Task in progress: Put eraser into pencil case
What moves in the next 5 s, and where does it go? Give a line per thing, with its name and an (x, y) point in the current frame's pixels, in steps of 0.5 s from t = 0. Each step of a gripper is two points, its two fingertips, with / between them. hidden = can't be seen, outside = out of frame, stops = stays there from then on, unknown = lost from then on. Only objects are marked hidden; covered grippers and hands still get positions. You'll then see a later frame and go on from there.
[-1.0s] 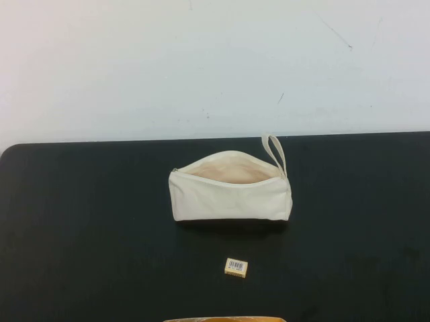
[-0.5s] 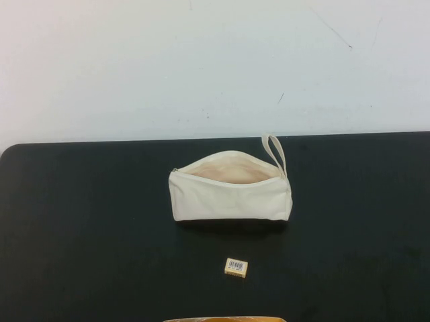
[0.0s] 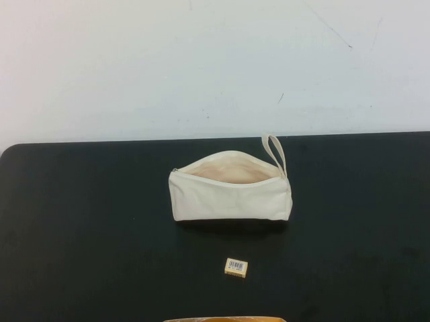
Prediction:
robot's right gripper: outside outside outside outside outside outside (289, 291)/(296, 259) (237, 284)/(243, 256) (232, 284)/(234, 256) (230, 282)/(232, 268) (204, 239)/(205, 227)

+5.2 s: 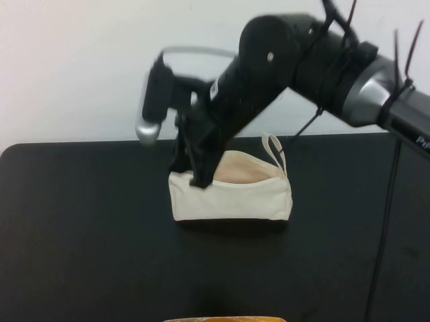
robot's right gripper: (178, 168)/(179, 156) (208, 147)/(222, 129) (239, 82)/(245, 75) outside outside outside outside outside outside outside outside

